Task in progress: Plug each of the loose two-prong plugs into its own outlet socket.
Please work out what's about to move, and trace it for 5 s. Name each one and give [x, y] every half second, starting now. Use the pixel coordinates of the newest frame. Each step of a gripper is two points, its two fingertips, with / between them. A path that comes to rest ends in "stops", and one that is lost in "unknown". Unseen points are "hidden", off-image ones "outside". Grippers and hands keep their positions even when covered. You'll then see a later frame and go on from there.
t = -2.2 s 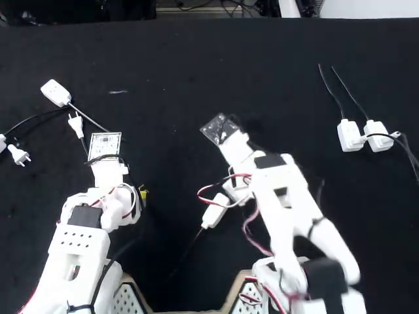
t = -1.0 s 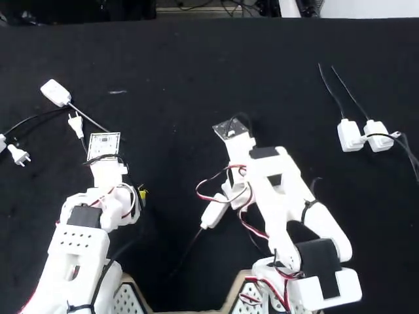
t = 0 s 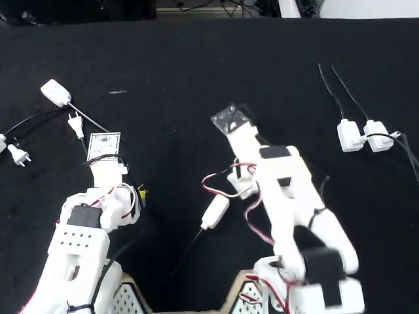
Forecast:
white two-prong plug: hidden hidden hidden hidden hidden hidden hidden [145, 191] [146, 184] [143, 191] [138, 198]
white outlet socket with black cord: [215, 211] [215, 211] [215, 211] [215, 211] hidden hidden hidden [205, 203] stops
left gripper: [118, 191]/[146, 192] [118, 191]/[146, 192] [118, 191]/[146, 192] [118, 191]/[146, 192] [116, 184]/[143, 184] [113, 172]/[140, 172] [112, 165]/[138, 164] [111, 164]/[138, 163] [108, 172]/[134, 169] [101, 171]/[127, 166] [98, 169]/[123, 165]
right gripper: [242, 182]/[251, 177] [248, 177]/[257, 172] [246, 176]/[255, 171] [244, 177]/[253, 171] [217, 179]/[226, 173] [178, 182]/[185, 175] [142, 188]/[147, 179] [143, 197]/[149, 188] [147, 191]/[154, 182] [143, 198]/[150, 188] [138, 203]/[144, 193]

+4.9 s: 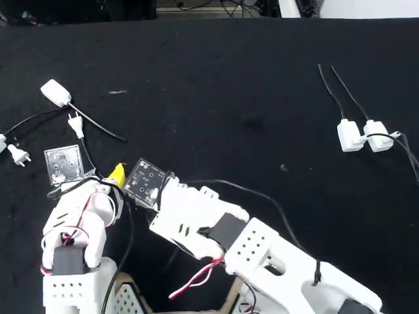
white two-prong plug: [139, 199] [135, 196] hidden hidden [164, 227] [163, 227] [161, 227] [160, 226] [161, 223] [162, 221] [162, 220]
left gripper: [96, 169]/[121, 164] [103, 171]/[128, 168] [106, 174]/[132, 171] [104, 175]/[129, 172] [90, 176]/[114, 170] [75, 179]/[99, 169] [58, 182]/[80, 168] [47, 183]/[68, 167] stops
right gripper: [139, 204]/[145, 194] [136, 201]/[142, 190] [137, 199]/[146, 186] [144, 201]/[157, 185] [159, 217]/[170, 200] [159, 226]/[168, 210] [159, 229]/[167, 213] [159, 230]/[167, 215] [161, 228]/[168, 214] stops

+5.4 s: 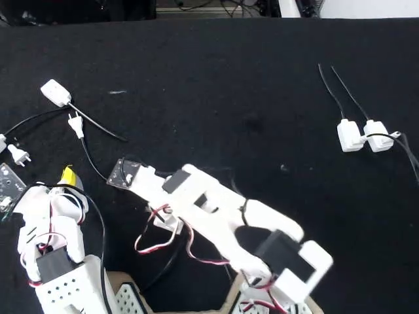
white two-prong plug: [162, 218] [158, 212] [159, 213] [159, 213] [159, 213] [149, 202] [156, 203] [155, 200] [153, 196] hidden hidden
right gripper: [162, 224]/[169, 212] [158, 218]/[166, 207] [160, 219]/[166, 209] [160, 219]/[166, 209] [160, 219]/[166, 209] [152, 209]/[158, 198] [156, 210]/[163, 199] [154, 207]/[161, 196] [152, 203]/[159, 192] [161, 203]/[166, 193] [161, 204]/[166, 194]

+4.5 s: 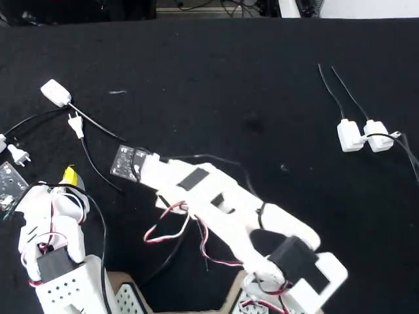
white two-prong plug: hidden hidden hidden [175, 167] hidden hidden hidden [154, 191] [155, 199] stops
left gripper: [48, 183]/[69, 167] [48, 183]/[69, 167] [48, 183]/[69, 167] [48, 183]/[69, 167] [48, 183]/[69, 167] [48, 183]/[69, 167] [49, 182]/[71, 166] [57, 179]/[80, 165] stops
right gripper: [161, 203]/[166, 193] [161, 204]/[166, 194] [168, 188]/[175, 179] [173, 176]/[182, 169] [172, 181]/[182, 174] [166, 179]/[175, 172] [165, 183]/[174, 175] [156, 196]/[163, 186] [156, 206]/[163, 196] stops

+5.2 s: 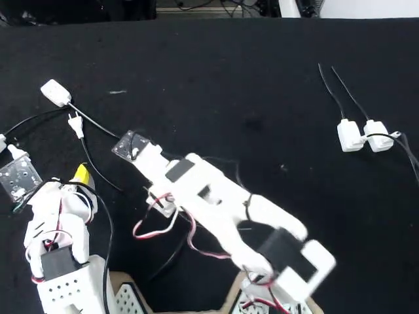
white two-prong plug: [157, 199] [140, 194] [139, 190] [138, 191] [138, 193] [140, 191] [142, 191] [143, 194] [145, 197] hidden [149, 200]
left gripper: [58, 178]/[82, 164] [94, 166]/[120, 157] [96, 164]/[121, 157] [98, 164]/[124, 157] [102, 165]/[128, 161] [106, 166]/[132, 164] [106, 167]/[132, 165] [108, 170]/[134, 169] [111, 172]/[137, 171] [107, 174]/[132, 173] [109, 175]/[134, 175]
right gripper: [158, 206]/[165, 196] [142, 200]/[147, 190] [140, 198]/[146, 187] [139, 198]/[146, 188] [139, 201]/[146, 190] [141, 200]/[148, 189] [143, 200]/[149, 189] [144, 201]/[150, 191] [144, 204]/[151, 194] [149, 208]/[154, 198] [151, 208]/[156, 197]

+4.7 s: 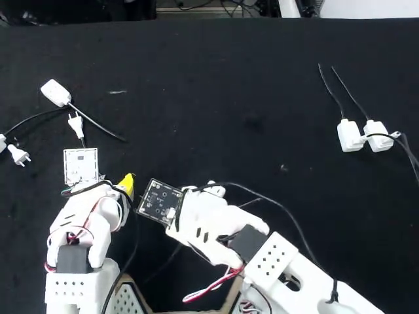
white two-prong plug: hidden [149, 200] [150, 200] [151, 197] [155, 193] [168, 181] hidden hidden hidden hidden hidden
left gripper: [105, 175]/[130, 173] [112, 175]/[137, 175] [112, 176]/[137, 176] [112, 176]/[137, 176] [112, 177]/[137, 176] [113, 179]/[137, 179] [113, 179]/[137, 179] [113, 181]/[137, 182] [111, 182]/[136, 182] [104, 181]/[129, 178] [103, 181]/[128, 178]
right gripper: [151, 209]/[156, 199] [151, 207]/[156, 196] [151, 207]/[158, 197] [150, 203]/[158, 194] [153, 198]/[161, 189] [172, 189]/[179, 180] [199, 191]/[202, 181] [216, 187]/[215, 177] [221, 184]/[216, 175] [222, 187]/[215, 179] [221, 188]/[213, 181]

